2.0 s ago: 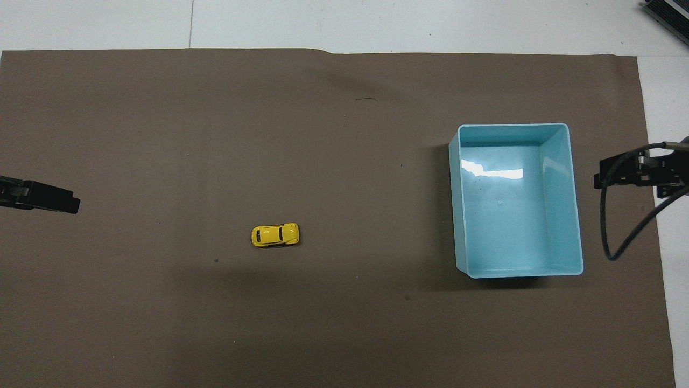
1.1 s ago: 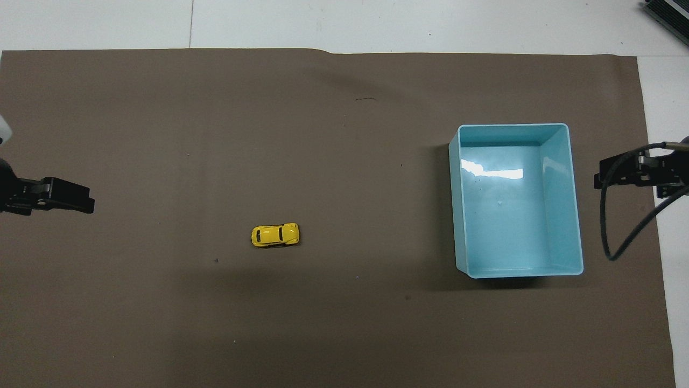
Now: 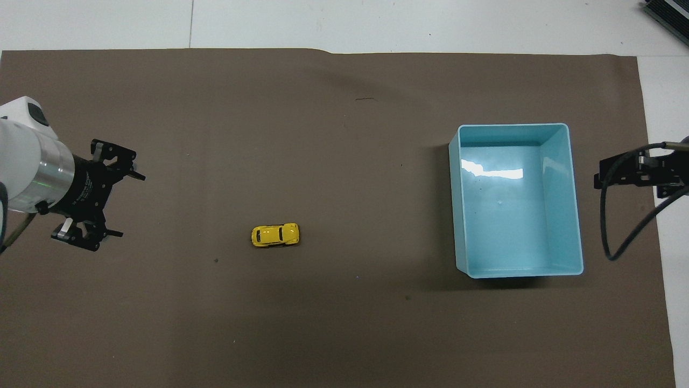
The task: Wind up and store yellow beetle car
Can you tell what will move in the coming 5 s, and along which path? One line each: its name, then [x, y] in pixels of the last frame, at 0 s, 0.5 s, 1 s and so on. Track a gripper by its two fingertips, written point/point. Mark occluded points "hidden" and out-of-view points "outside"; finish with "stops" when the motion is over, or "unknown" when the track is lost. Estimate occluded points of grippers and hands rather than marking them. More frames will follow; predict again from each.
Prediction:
yellow beetle toy car: [276, 235] [276, 235] [276, 235] [276, 235] [276, 235] [275, 233] [260, 230] [240, 229] [285, 227] [367, 224] [427, 221]
robot's left gripper: [137, 178]/[116, 230] [180, 183]/[186, 231] [250, 207]/[260, 249] [273, 216]/[284, 254] [255, 204]/[269, 241] [262, 209]/[273, 240] [253, 217]/[257, 227] [212, 216]/[213, 217] [195, 211]/[198, 218] [172, 173]/[190, 208] [154, 151]/[176, 188]

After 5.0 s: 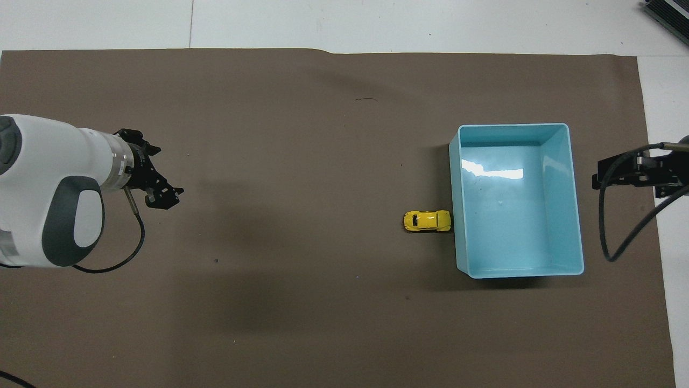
yellow beetle toy car: [427, 221] [427, 221] [427, 221] [427, 221] [427, 221] hidden [427, 221] [422, 219] [420, 212] [434, 214] [474, 211]
robot's left gripper: [155, 152]/[177, 190] [111, 115]/[140, 156] [119, 106]/[128, 157] [118, 111]/[99, 161] [119, 134]/[74, 164] [81, 157]/[27, 164] [61, 181]/outside [59, 193]/outside [63, 205]/[1, 201] stops
robot's right gripper: [657, 190]/[598, 182] [602, 191]/[545, 179] [547, 207]/[502, 172] [489, 221]/[467, 177] [444, 241]/[436, 198] [428, 245]/[423, 206] [429, 240]/[425, 202] [429, 228]/[428, 210] [422, 213]/[420, 195] [443, 224]/[433, 205] [486, 213]/[468, 202]

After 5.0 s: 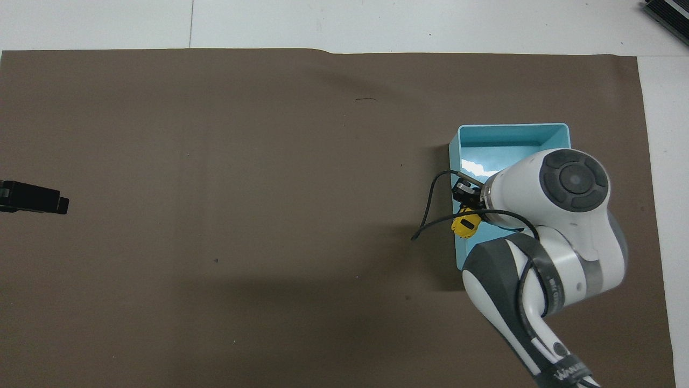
yellow beetle toy car: [473, 211] [512, 201] [510, 206] [509, 214] stops
robot's right gripper: [484, 214]/[466, 203] [522, 200]/[503, 194] [519, 203]/[501, 201] [517, 212]/[499, 211] [533, 204]/[495, 204] [574, 178]/[529, 178] [629, 167]/[574, 168] [652, 176]/[594, 176] [671, 192]/[610, 184] [678, 178]/[615, 170] [674, 172]/[611, 163]

